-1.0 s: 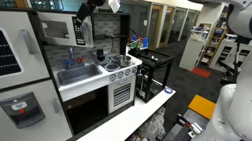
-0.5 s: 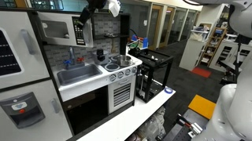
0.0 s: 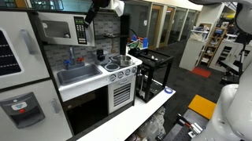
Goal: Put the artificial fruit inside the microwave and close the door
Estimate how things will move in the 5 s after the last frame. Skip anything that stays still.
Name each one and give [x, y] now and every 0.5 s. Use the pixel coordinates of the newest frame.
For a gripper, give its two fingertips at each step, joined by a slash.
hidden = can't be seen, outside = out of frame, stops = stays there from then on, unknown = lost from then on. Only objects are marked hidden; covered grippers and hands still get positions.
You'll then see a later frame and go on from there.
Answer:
gripper: [90, 17]/[86, 26] [93, 17]/[90, 27] [93, 17]/[90, 28] [90, 15]/[89, 28] [89, 14]/[88, 27] [86, 13]/[87, 28] [83, 12]/[85, 28] [81, 8]/[86, 25] [81, 8]/[86, 25] [81, 12]/[87, 28] [81, 12]/[87, 28]

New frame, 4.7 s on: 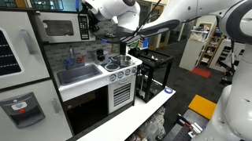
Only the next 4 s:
gripper: [82, 12]/[87, 28] [81, 12]/[87, 28] [81, 12]/[86, 27] [81, 10]/[86, 26] [81, 9]/[85, 25] [79, 1]/[83, 18] outside/[91, 14] [113, 9]/[119, 16] [129, 17]/[128, 21]

